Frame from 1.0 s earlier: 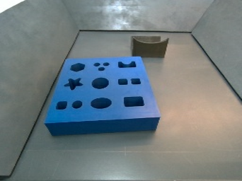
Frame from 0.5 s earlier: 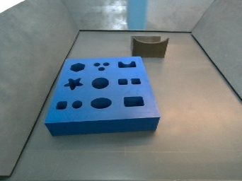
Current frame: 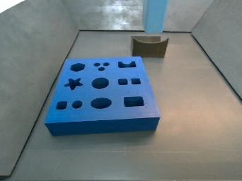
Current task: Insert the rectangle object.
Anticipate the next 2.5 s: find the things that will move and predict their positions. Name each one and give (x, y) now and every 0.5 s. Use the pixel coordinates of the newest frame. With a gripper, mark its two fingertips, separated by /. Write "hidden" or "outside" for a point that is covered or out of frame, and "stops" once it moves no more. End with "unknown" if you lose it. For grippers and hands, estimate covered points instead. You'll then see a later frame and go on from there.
light blue rectangular block: (156, 5) (146, 14) (136, 24) (126, 33) (126, 56) (127, 73)
robot gripper: outside outside outside (135, 32)/(117, 29) (133, 58)/(119, 52) (131, 78)/(123, 69)

